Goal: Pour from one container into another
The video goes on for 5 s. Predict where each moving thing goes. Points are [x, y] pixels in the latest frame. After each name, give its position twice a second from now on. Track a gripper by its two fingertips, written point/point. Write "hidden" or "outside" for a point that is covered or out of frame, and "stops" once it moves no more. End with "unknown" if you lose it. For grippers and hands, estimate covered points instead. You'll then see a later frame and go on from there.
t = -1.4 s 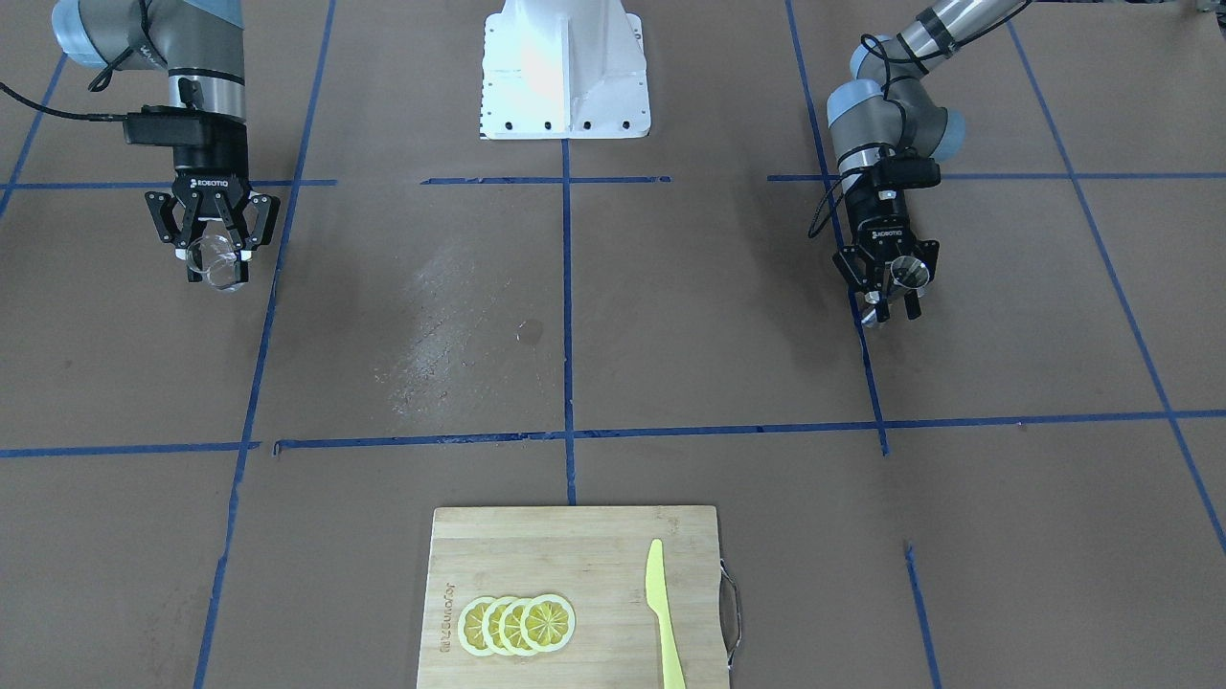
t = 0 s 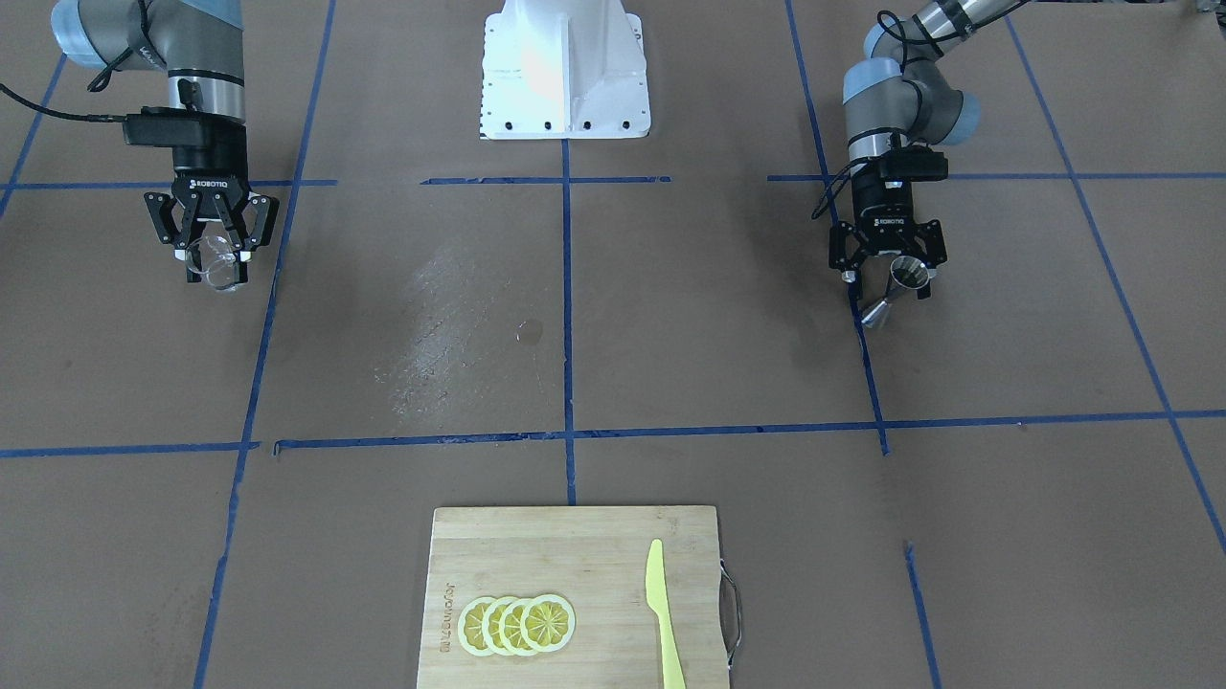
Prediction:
robot's left gripper: [920, 301]/[858, 302] [913, 281]/[851, 279] [913, 254]/[851, 248] [905, 231]/[842, 220] [904, 221]/[841, 208] stops
robot's right gripper: [241, 285]/[199, 285] [239, 286]/[198, 285] [238, 290]/[198, 289] [244, 291]/[206, 290] [251, 292]/[214, 290] [250, 293]/[213, 291] [250, 294]/[212, 292] [266, 287]/[196, 283] stops

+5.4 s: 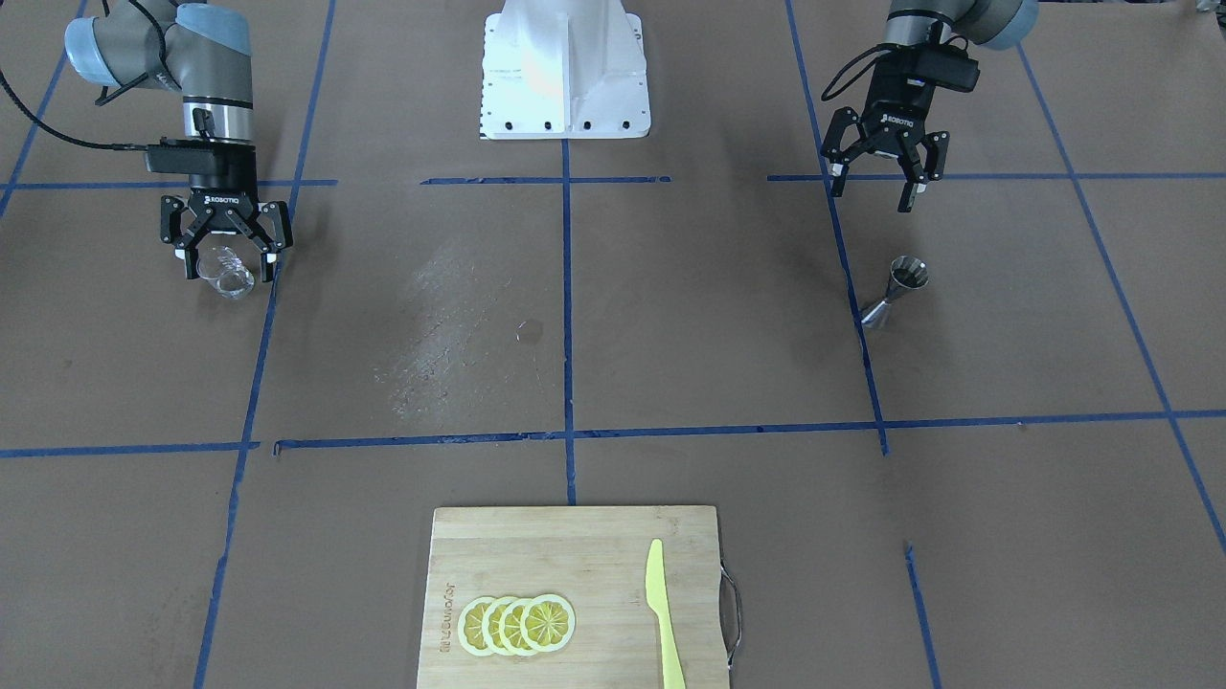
robot's left gripper: [900, 214]/[837, 199] [897, 212]/[835, 196] [877, 196]/[815, 177] [858, 167]/[794, 144] [896, 166]/[827, 141] [993, 215]/[915, 187] [1164, 298]/[1070, 268] outside/[1219, 282] outside outside outside
robot's right gripper: [267, 281]/[198, 278] [258, 254]/[189, 253] [244, 220]/[174, 220] [186, 189]/[112, 193] [82, 162]/[1, 176] outside outside outside outside outside outside

